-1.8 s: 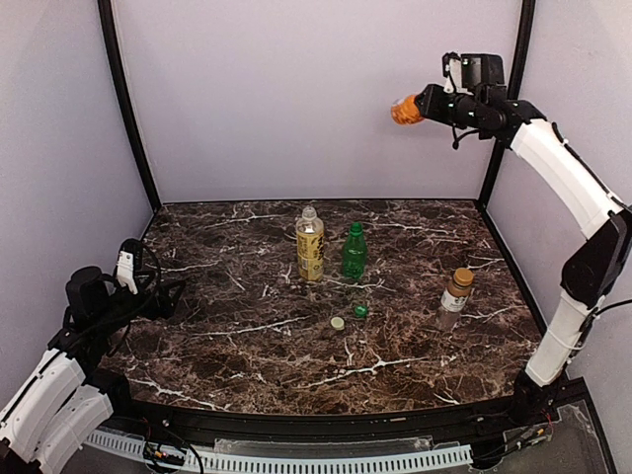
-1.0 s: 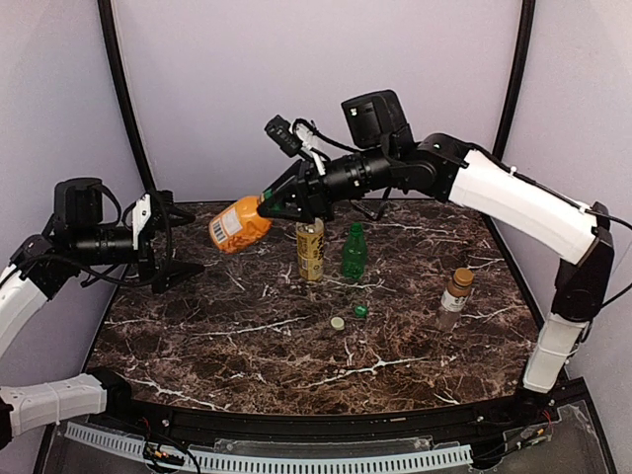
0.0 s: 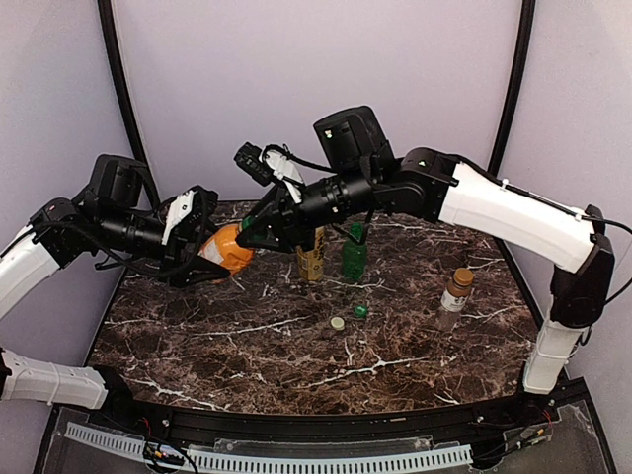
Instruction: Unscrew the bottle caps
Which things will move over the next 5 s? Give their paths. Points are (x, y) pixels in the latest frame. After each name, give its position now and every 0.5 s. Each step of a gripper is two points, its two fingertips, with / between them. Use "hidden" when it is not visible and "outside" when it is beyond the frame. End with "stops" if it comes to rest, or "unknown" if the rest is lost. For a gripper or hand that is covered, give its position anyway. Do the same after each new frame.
orange juice bottle: (225, 250) (225, 245) (218, 211) (214, 188) (214, 186) (213, 195) (215, 234) (224, 263) (230, 238) (225, 198) (222, 192)
wide dark green cap: (249, 225) hidden hidden (248, 188) (248, 183) (246, 190) (248, 226) (259, 254) (264, 229) (257, 189) (253, 181)
robot's left gripper: (229, 241)/(228, 273) (227, 236)/(228, 263) (214, 184)/(221, 212) (210, 175)/(217, 201) (209, 171)/(217, 197) (210, 177)/(217, 204) (220, 238)/(220, 269) (229, 261)/(225, 291) (232, 229)/(235, 259) (220, 187)/(230, 215) (215, 179)/(225, 207)
robot's right gripper: (239, 241)/(244, 225) (235, 230)/(252, 206) (251, 168)/(281, 175) (241, 175)/(263, 182) (243, 177)/(256, 182) (241, 184)/(252, 187) (246, 249)/(249, 230) (251, 281)/(244, 238) (257, 231)/(274, 172) (245, 176)/(274, 175) (248, 179)/(267, 182)

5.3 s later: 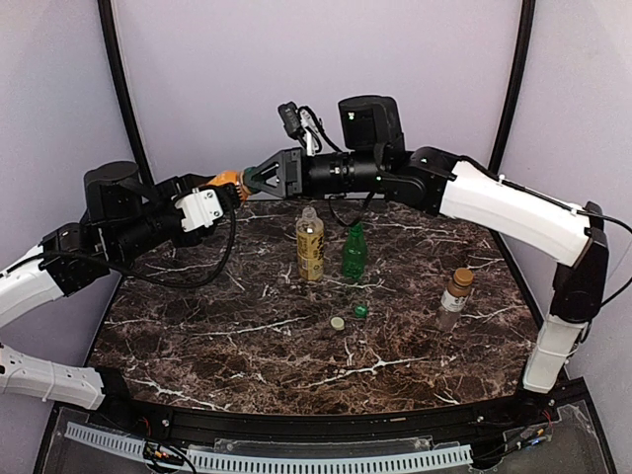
orange juice bottle: (221, 192) (224, 236) (222, 274) (224, 276) (229, 270) (204, 220) (197, 204) (205, 206) (211, 210) stops
wide dark green cap: (252, 180) (257, 226) (256, 268) (272, 241) (293, 195) hidden hidden (319, 355) stops
robot's left gripper: (215, 178)/(225, 206) (227, 219)/(230, 252) (231, 269)/(224, 301) (230, 273)/(223, 305) (228, 264)/(225, 295) (189, 200)/(203, 221) (191, 201)/(205, 221) (198, 203)/(210, 225) (214, 206)/(219, 231) stops
robot's right gripper: (247, 180)/(257, 182) (253, 234)/(257, 215) (261, 288)/(254, 263) (265, 290)/(257, 266) (287, 214)/(291, 190) (312, 287)/(325, 279) (318, 357)/(330, 348) (284, 330)/(313, 300) (231, 193)/(250, 152) (216, 182)/(222, 170) (215, 184)/(223, 170)

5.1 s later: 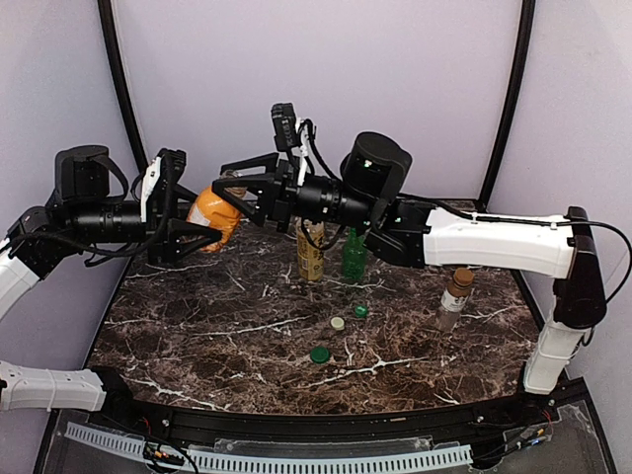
orange juice bottle: (215, 212) (215, 212) (341, 200) (410, 232) (404, 233) (390, 244) (388, 252) stops
robot's left gripper: (216, 208)/(220, 233) (215, 202)/(221, 239) (195, 197)/(213, 244) (172, 226)/(201, 259) (130, 250)/(167, 264) (127, 249)/(165, 262) (128, 247)/(166, 260) (130, 246)/(167, 259) (126, 248)/(164, 257) (131, 267)/(168, 275) (137, 267)/(172, 277)
robot's right gripper: (215, 186)/(223, 172) (217, 188)/(224, 175) (329, 187)/(335, 168) (403, 220)/(414, 209) (399, 214)/(413, 212) (384, 225)/(398, 224) (381, 234)/(395, 232) (374, 236)/(400, 232) (374, 192)/(411, 187) (433, 217)/(472, 218) (454, 274)/(486, 271)

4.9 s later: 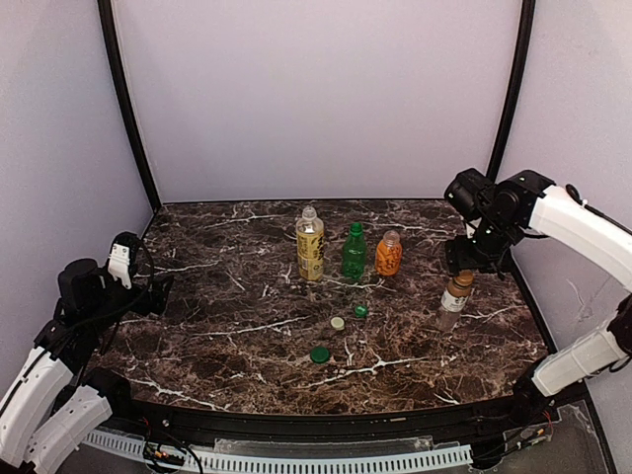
glass coffee bottle with white and brown label: (453, 301) (453, 300) (452, 299) (390, 284) (259, 248) (226, 239) (222, 232) (206, 199) (202, 193) (202, 193) (202, 214)
golden brown cap: (463, 276) (463, 274) (462, 272) (415, 249) (293, 213) (261, 208) (256, 203) (252, 193) (250, 189) (250, 188) (248, 208)
robot's left gripper: (137, 267)/(172, 277) (138, 266)/(173, 278) (139, 267)/(173, 278) (169, 250)/(190, 281) (215, 234)/(221, 278) (221, 243)/(227, 274) (217, 235)/(223, 256) (197, 184)/(205, 209) (192, 174)/(199, 197) (192, 173)/(200, 196) (197, 195)/(202, 222)
robot's right gripper: (452, 272)/(489, 269) (455, 272)/(473, 271) (453, 272)/(469, 271) (405, 253)/(418, 252) (273, 208)/(283, 208) (247, 207)/(256, 207) (242, 204)/(264, 205) (239, 195)/(262, 203) (243, 186)/(258, 195) (248, 186)/(255, 191) (245, 207)/(252, 205)

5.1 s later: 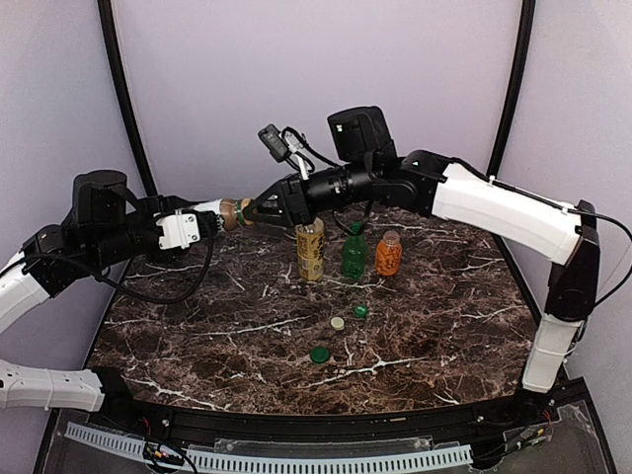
glass coffee bottle with white and brown label: (202, 217) (211, 267) (219, 275) (219, 246) (212, 198) (209, 189) (211, 195) (212, 205) (212, 238) (212, 271) (215, 288)
golden brown cap: (248, 211) (255, 254) (262, 264) (259, 228) (253, 183) (252, 177) (253, 183) (254, 196) (255, 232) (256, 267) (279, 260)
robot's left gripper: (198, 205)/(203, 232) (210, 265)/(210, 292) (218, 274)/(217, 301) (216, 242)/(220, 270) (197, 182)/(209, 206) (195, 178)/(207, 202) (197, 181)/(208, 205) (202, 198)/(211, 224) (213, 272)/(210, 301) (213, 285)/(208, 313) (218, 282)/(213, 310)
robot's right gripper: (244, 216)/(251, 210) (252, 269)/(252, 248) (246, 294)/(240, 240) (251, 250)/(271, 198) (243, 191)/(270, 194) (238, 184)/(253, 189) (242, 178)/(254, 182) (244, 200)/(250, 198) (246, 282)/(243, 258) (253, 296)/(245, 273) (260, 293)/(254, 269)

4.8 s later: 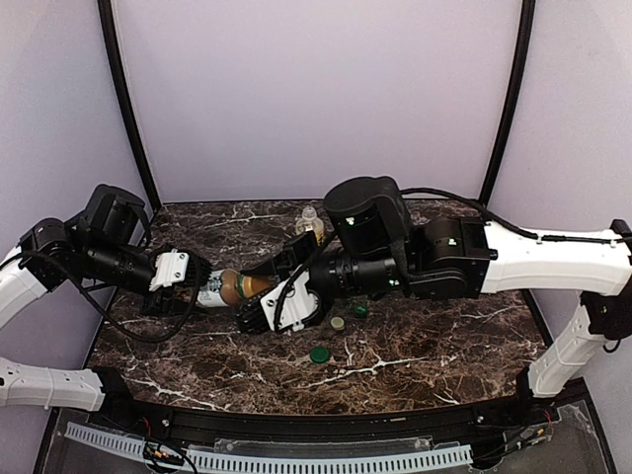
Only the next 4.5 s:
glass coffee bottle with white and brown label: (212, 288) (218, 287) (213, 251) (208, 216) (209, 217) (210, 216) (211, 215) (218, 222) (231, 235) (283, 263)
golden brown cap: (257, 286) (305, 229) hidden hidden (391, 336) stops
robot's left gripper: (213, 285)/(208, 313) (218, 282)/(213, 310) (203, 227)/(212, 251) (201, 224)/(210, 246) (202, 225)/(211, 247) (209, 228)/(216, 252) (213, 225)/(218, 249) (213, 226)/(218, 250) (206, 210)/(219, 259) (200, 214)/(211, 265)
robot's right gripper: (253, 296)/(245, 273) (294, 247)/(295, 218) (378, 252)/(392, 248) (388, 335)/(401, 332) (369, 332)/(407, 321) (280, 219)/(307, 190) (230, 211)/(240, 173) (214, 198)/(218, 182) (216, 206)/(217, 191) (320, 272)/(318, 259)

